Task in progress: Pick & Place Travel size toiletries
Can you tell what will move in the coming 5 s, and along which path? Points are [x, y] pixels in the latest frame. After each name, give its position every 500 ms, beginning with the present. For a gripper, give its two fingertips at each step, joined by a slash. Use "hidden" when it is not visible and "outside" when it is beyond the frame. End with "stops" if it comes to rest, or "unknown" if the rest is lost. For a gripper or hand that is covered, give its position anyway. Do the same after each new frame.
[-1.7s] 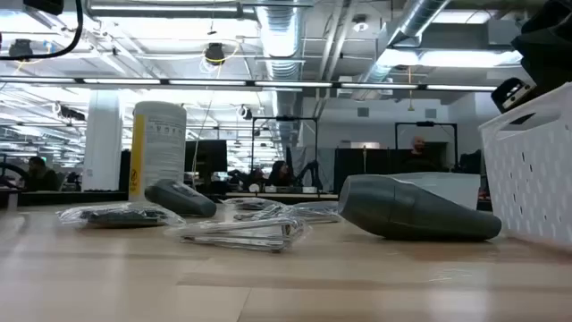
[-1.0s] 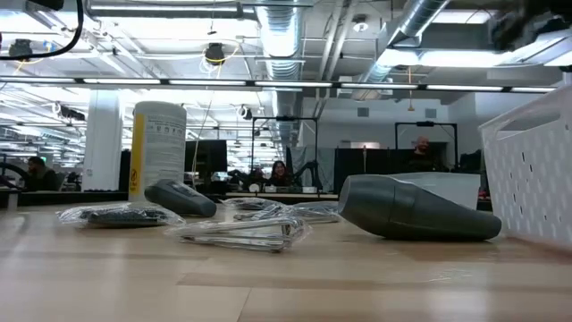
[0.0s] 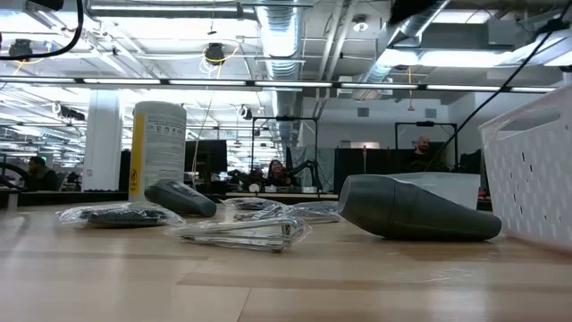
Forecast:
dark gray toiletry bottle: hidden hidden hidden [402, 199] [401, 181] [400, 121] [488, 19] [551, 38] hidden hidden hidden
robot's right gripper: [389, 19]/[387, 30] [393, 140]/[377, 141] [403, 197]/[383, 196] [390, 223]/[376, 219] [391, 222]/[379, 218] [375, 116]/[368, 121] outside/[449, 4] outside outside outside outside

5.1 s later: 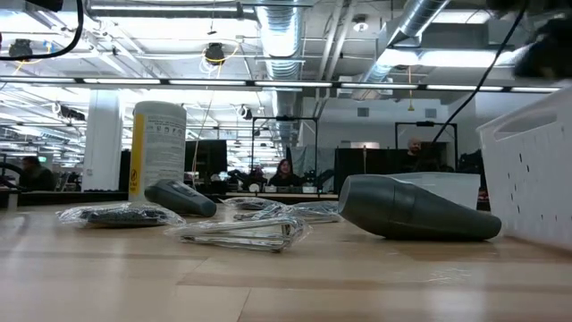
dark gray tapered bottle: [415, 208] [415, 208] [415, 208] [415, 208] [415, 208] [415, 209] [405, 203] [365, 95] hidden [559, 63] hidden
robot's right gripper: outside outside/[399, 23] [399, 106]/[374, 122] [379, 134]/[355, 149] [388, 184]/[366, 190] [385, 242]/[365, 235] [378, 243]/[366, 237] [298, 91]/[296, 108] outside/[381, 4] outside/[554, 78] outside

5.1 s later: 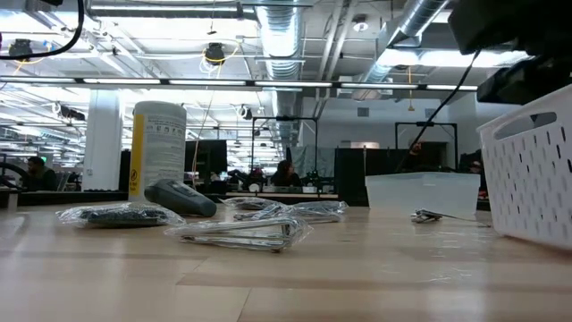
robot's left gripper: outside outside outside outside outside outside outside [255, 18]/[256, 1] [242, 70]/[235, 59] [220, 136]/[193, 123] [207, 182]/[176, 184]
robot's right gripper: outside outside/[560, 183] outside/[556, 215] outside/[528, 75] outside outside outside outside outside stops

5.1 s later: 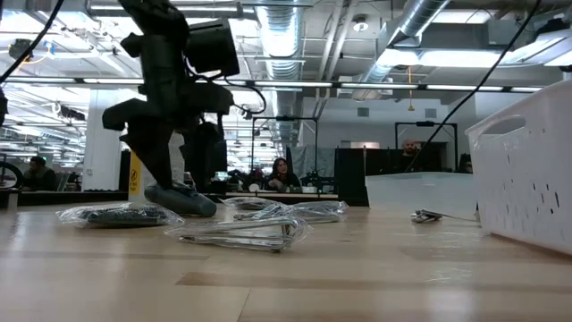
dark gray labeled bottle: [180, 198] [180, 198] [189, 182] [214, 125] hidden hidden hidden hidden hidden hidden hidden
robot's left gripper: [201, 189]/[169, 191] [175, 210]/[136, 215] [180, 209]/[159, 213] [202, 172]/[189, 175] [240, 16]/outside outside outside outside outside outside outside

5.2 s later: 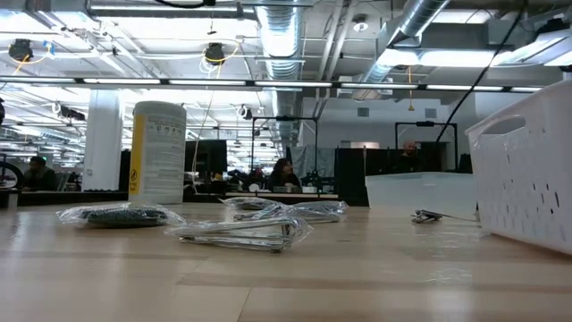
robot's right gripper: outside outside outside/[504, 22] outside outside outside [427, 54]/[410, 71] [422, 154]/[391, 154] [442, 206]/[415, 204] [442, 230]/[422, 227] [429, 229]/[425, 228]

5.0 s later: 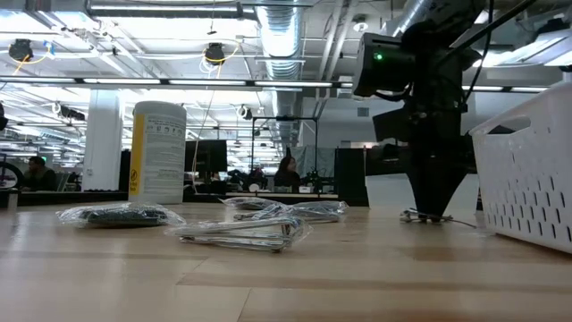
metal nail clipper: [429, 216] [420, 195] [412, 174] [405, 164] hidden hidden hidden hidden hidden hidden hidden
robot's right gripper: [429, 229]/[425, 228] [377, 139]/[375, 140] [375, 114]/[376, 115] [406, 167]/[408, 167] [417, 193]/[421, 192] [389, 142]/[400, 146] [326, 80]/[322, 88] [294, 129]/[275, 130] [314, 219]/[290, 212] [293, 223]/[282, 219] [289, 219]/[286, 219]

